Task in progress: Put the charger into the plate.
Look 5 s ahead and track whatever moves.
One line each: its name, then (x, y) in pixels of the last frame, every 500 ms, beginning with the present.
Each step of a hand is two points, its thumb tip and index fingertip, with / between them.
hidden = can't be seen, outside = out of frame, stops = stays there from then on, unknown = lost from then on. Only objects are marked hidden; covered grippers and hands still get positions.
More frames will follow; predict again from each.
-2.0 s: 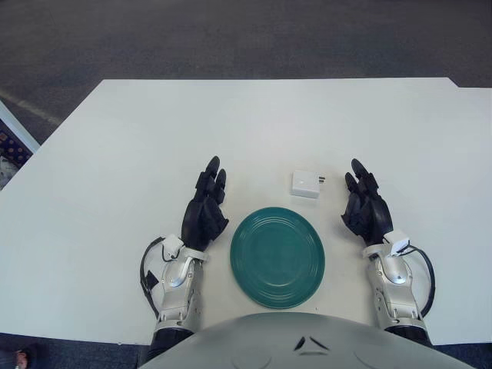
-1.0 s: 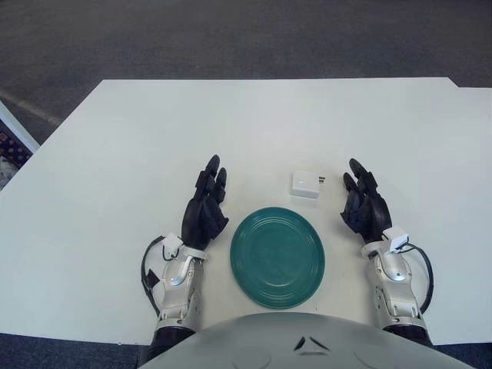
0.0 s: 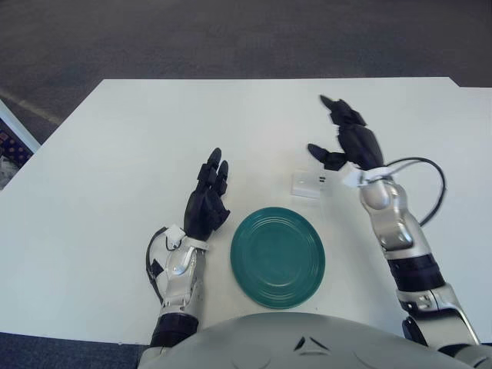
white charger: (306, 184) (306, 184) (306, 184) (306, 184) (306, 184) (306, 184) (306, 184) (305, 183) (304, 181) (305, 174) (306, 167)
right robot hand: (309, 146)/(321, 96) (285, 172)/(286, 129) (284, 174)/(285, 132) (284, 171)/(285, 130) (286, 175)/(288, 133) (289, 183)/(288, 138) (290, 186)/(289, 140) (291, 191)/(290, 147) (292, 197)/(291, 154) (293, 187)/(294, 149) (294, 177)/(296, 144)

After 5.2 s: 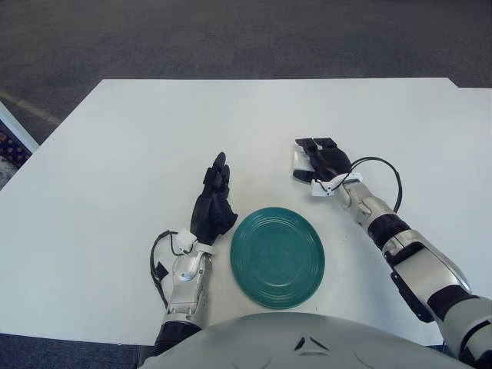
white charger: (307, 165) (309, 166) (315, 167) (321, 169) (328, 171) (307, 171) (286, 187) (274, 226) (277, 238) (280, 250) (282, 261)
left robot hand: (218, 194)/(223, 153) (218, 198)/(222, 156) (218, 201)/(222, 160) (218, 205)/(222, 164) (218, 208)/(223, 168) stops
right robot hand: (294, 173)/(297, 142) (299, 177)/(300, 148) (305, 181)/(305, 152) (313, 184)/(310, 154) (321, 187)/(316, 155) (303, 192)/(293, 155) (287, 212)/(270, 171) (284, 249)/(256, 209) (288, 260)/(257, 221) (291, 272)/(259, 233) (295, 282)/(259, 243)

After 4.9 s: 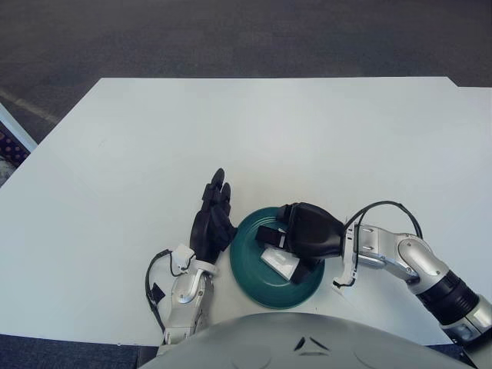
white charger: (282, 259) (282, 267) (282, 274) stops
left robot hand: (216, 208)/(221, 169) (213, 206)/(217, 167) (210, 204)/(212, 165) (209, 203)/(209, 165) (207, 202)/(209, 164) (204, 201)/(208, 164) (211, 203)/(214, 165) (210, 203)/(211, 165) (209, 207)/(211, 168) (210, 206)/(214, 169) (208, 201)/(212, 167)
right robot hand: (294, 281)/(260, 242) (298, 288)/(257, 246) (301, 295)/(253, 250) (299, 293)/(247, 245) (293, 273)/(241, 222) (288, 244)/(236, 189) (300, 203)/(258, 149) (314, 166)/(301, 133) (332, 170)/(324, 150) (341, 170)/(335, 153) (344, 170)/(337, 153)

